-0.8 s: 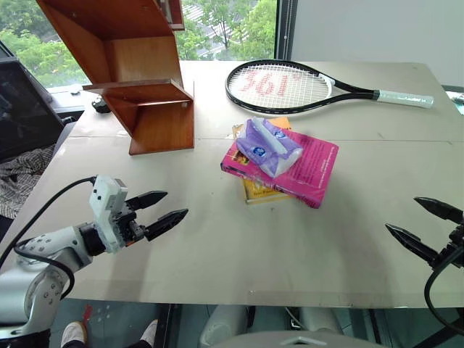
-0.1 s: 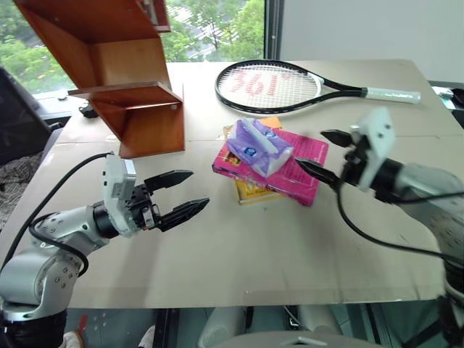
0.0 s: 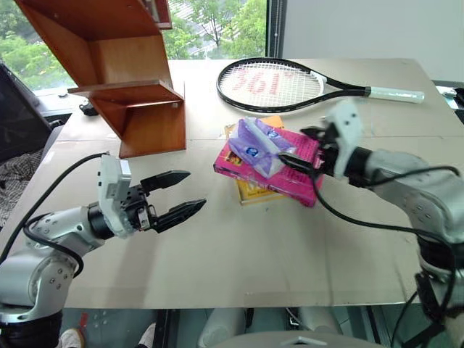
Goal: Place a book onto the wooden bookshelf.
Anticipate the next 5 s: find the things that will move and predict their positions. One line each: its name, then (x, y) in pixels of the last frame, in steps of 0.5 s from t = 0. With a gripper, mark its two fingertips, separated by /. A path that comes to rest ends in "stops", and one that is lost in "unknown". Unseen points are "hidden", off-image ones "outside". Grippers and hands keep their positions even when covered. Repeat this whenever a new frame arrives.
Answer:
purple tissue pack: (260, 147) (311, 161) (362, 175) (395, 184) (397, 184) stops
pink book: (270, 160) (270, 160) (270, 160) (270, 160) (270, 160) (270, 160) (270, 160) (250, 157) (239, 155) (239, 155) (242, 154)
left gripper: (191, 173)/(207, 200) (210, 174)/(224, 204) (230, 174)/(241, 208) (237, 181)/(248, 215) (228, 192)/(241, 225) (221, 191)/(236, 224) (207, 193)/(224, 223) (200, 198)/(219, 223) (202, 196)/(213, 213) (219, 177)/(219, 193) (232, 160)/(233, 181)
right gripper: (299, 130)/(277, 155) (332, 149)/(317, 166) (365, 169)/(356, 177) (367, 180)/(355, 188) (338, 181)/(317, 195) (341, 172)/(322, 181) (326, 171)/(325, 173) (311, 166)/(309, 167) (309, 161)/(303, 177) (321, 163)/(308, 202) (322, 168)/(309, 209)

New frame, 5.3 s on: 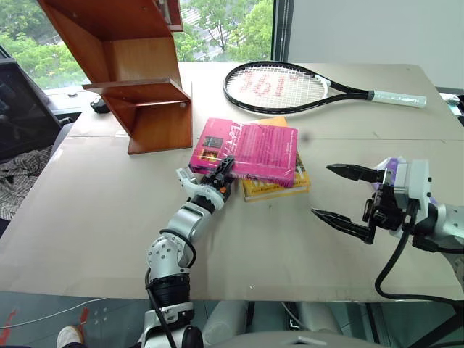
purple tissue pack: (403, 186) (403, 186) (400, 186) (397, 185) (396, 184) (392, 181) (392, 181) (392, 181) (392, 181) (395, 182) (398, 183)
pink book: (245, 152) (232, 128) (225, 72) (204, 34) (144, 32) (128, 42) (123, 52) (119, 61) (117, 69) (124, 69) (131, 70)
left gripper: (232, 156)/(232, 174) (218, 136)/(219, 152) (185, 66)/(186, 100) (141, 12)/(146, 60) (112, 19)/(118, 54) (114, 32)/(117, 63) (116, 33)/(122, 69) (118, 34)/(126, 74) (118, 28)/(136, 78) (161, 101)/(181, 137) (203, 174)/(225, 195)
right gripper: (326, 167)/(311, 210) (327, 162)/(311, 204) (355, 131)/(332, 173) (381, 104)/(355, 146) (386, 89)/(362, 135) (390, 81)/(365, 130) (392, 77)/(368, 126) (394, 73)/(371, 123) (397, 70)/(375, 120) (396, 119)/(373, 160) (396, 167)/(370, 199)

